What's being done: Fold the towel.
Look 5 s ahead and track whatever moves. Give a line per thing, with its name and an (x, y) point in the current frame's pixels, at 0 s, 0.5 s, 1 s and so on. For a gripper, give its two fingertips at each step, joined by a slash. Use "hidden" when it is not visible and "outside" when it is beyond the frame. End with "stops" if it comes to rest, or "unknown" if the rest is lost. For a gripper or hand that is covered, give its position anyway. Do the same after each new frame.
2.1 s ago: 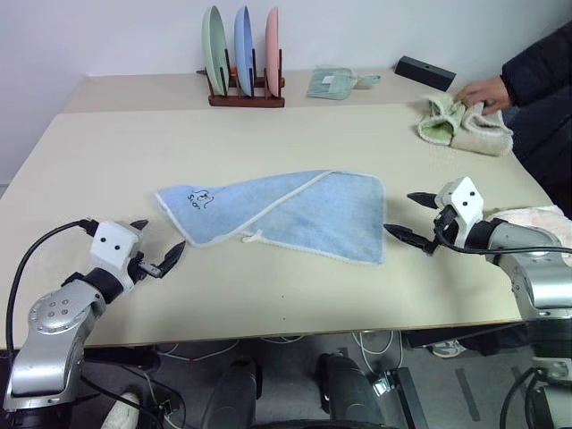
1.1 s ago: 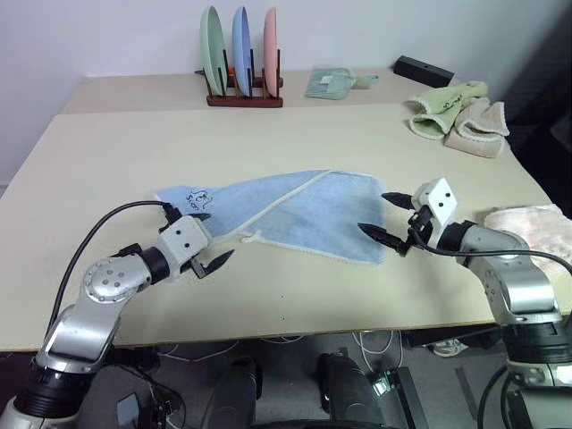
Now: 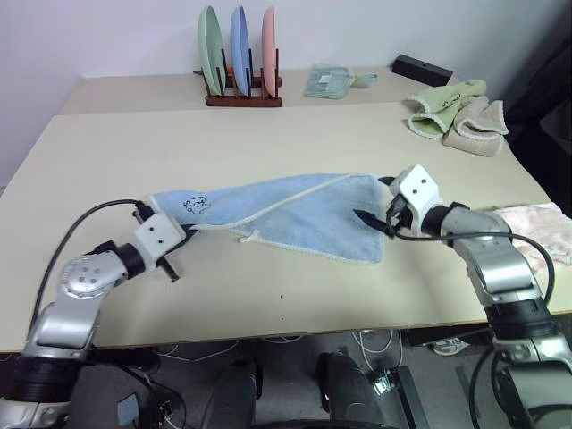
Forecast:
blue towel: (282, 214) (275, 219) (264, 223) (254, 180) (234, 72) (252, 199) (252, 225) stops
green towel: (442, 107) (437, 105) (432, 103) (427, 101) (423, 97) (429, 98) (434, 102) stops
beige towel: (476, 128) (472, 125) (467, 122) (462, 119) (457, 116) (464, 118) (469, 121) stops
left gripper: (194, 225)/(198, 229) (176, 240)/(180, 245) (168, 258)/(172, 262) (143, 201)/(148, 205) (84, 43)/(92, 48) (130, 238)/(133, 242) (132, 249)/(135, 253) (138, 239)/(142, 243) (138, 236)/(146, 242) (114, 208)/(143, 219) (110, 198)/(140, 205)
right gripper: (378, 179)/(353, 210) (363, 162)/(346, 194) (347, 163)/(339, 188) (360, 129)/(359, 133) (401, 4)/(399, 9) (381, 187)/(380, 191) (383, 205)/(383, 210) (351, 181)/(350, 185) (352, 176)/(350, 186) (366, 153)/(354, 185) (390, 162)/(373, 193)

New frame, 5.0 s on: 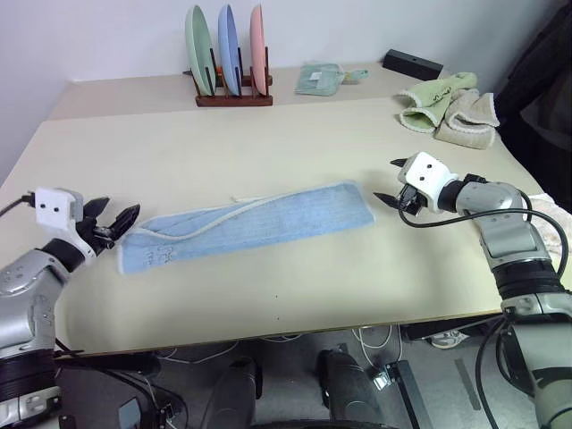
blue towel: (248, 226) (248, 226) (249, 226) (252, 223) (254, 221) (264, 220) (303, 219) (298, 221) stops
left gripper: (110, 198)/(140, 205) (147, 212)/(169, 234) (128, 184)/(157, 200) (138, 175)/(170, 192) (204, 210)/(227, 234) (245, 232)/(264, 260) (255, 226)/(273, 255) (258, 229)/(277, 257) (257, 236)/(275, 263) (253, 239)/(274, 264) (249, 239)/(271, 259)
right gripper: (390, 162)/(373, 193) (384, 174)/(367, 205) (379, 181)/(362, 209) (381, 196)/(358, 214) (367, 201)/(361, 214) (368, 202)/(369, 207) (385, 188)/(384, 192) (331, 227)/(329, 231) (340, 214)/(331, 234) (344, 210)/(335, 230) (335, 213)/(332, 220)

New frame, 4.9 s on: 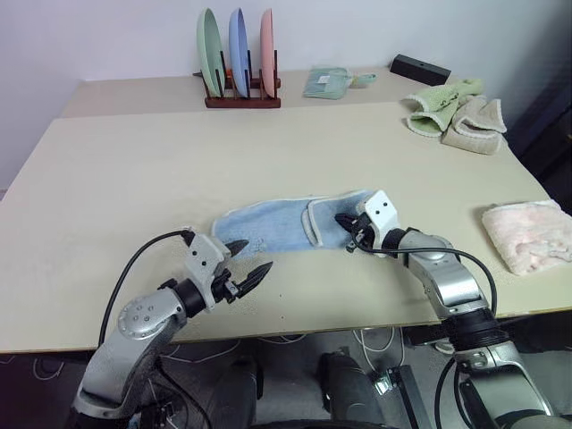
blue towel: (297, 223) (298, 223) (299, 223) (299, 223) (300, 223) (304, 223) (289, 220) (263, 216) (273, 208) (286, 217) (283, 217)
green towel: (441, 106) (442, 109) (443, 111) (447, 111) (453, 113) (457, 114) (458, 114) (456, 113) (454, 113) (450, 109) (446, 107)
beige towel: (476, 126) (477, 128) (478, 131) (481, 131) (487, 133) (491, 135) (492, 135) (490, 134) (488, 133) (484, 130) (481, 128)
left gripper: (249, 240)/(273, 262) (248, 232)/(261, 247) (248, 224)/(249, 232) (227, 217)/(228, 227) (204, 211)/(204, 222) (228, 209)/(226, 218) (212, 198)/(213, 204) (176, 185)/(178, 190) (248, 160)/(249, 164) (318, 214)/(321, 217) (282, 207)/(301, 218)
right gripper: (337, 214)/(335, 218) (326, 205)/(319, 228) (315, 195)/(302, 239) (314, 201)/(302, 245) (314, 206)/(302, 251) (312, 208)/(300, 252) (312, 207)/(298, 251) (311, 207)/(297, 251) (309, 205)/(296, 249) (338, 198)/(322, 238) (343, 206)/(335, 228)

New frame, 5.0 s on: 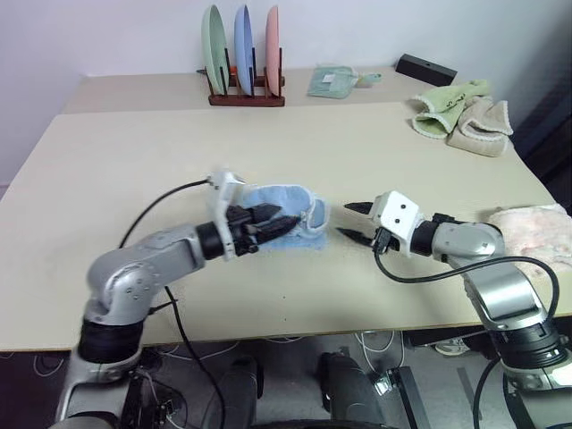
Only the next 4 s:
blue towel: (283, 217) (284, 218) (283, 222) (282, 221) (279, 221) (304, 190) (361, 166) (398, 173) (434, 180)
green towel: (446, 107) (447, 108) (448, 109) (446, 107) (442, 106) (445, 106) (443, 106) (439, 104) (434, 103)
beige towel: (481, 128) (482, 129) (483, 129) (481, 128) (476, 126) (480, 126) (478, 125) (473, 123) (469, 121)
left gripper: (282, 207)/(301, 218) (269, 201)/(273, 205) (268, 214)/(269, 216) (234, 231)/(237, 234) (243, 238)/(245, 241) (244, 231)/(246, 233) (234, 222)/(236, 225) (221, 214)/(223, 217) (207, 206)/(210, 209)
right gripper: (343, 206)/(335, 228) (298, 196)/(296, 203) (299, 215)/(298, 218) (346, 206)/(320, 219) (298, 218)/(300, 224) (323, 182)/(325, 187) (384, 153)/(374, 157) (430, 151)/(405, 156) (476, 150)/(435, 155)

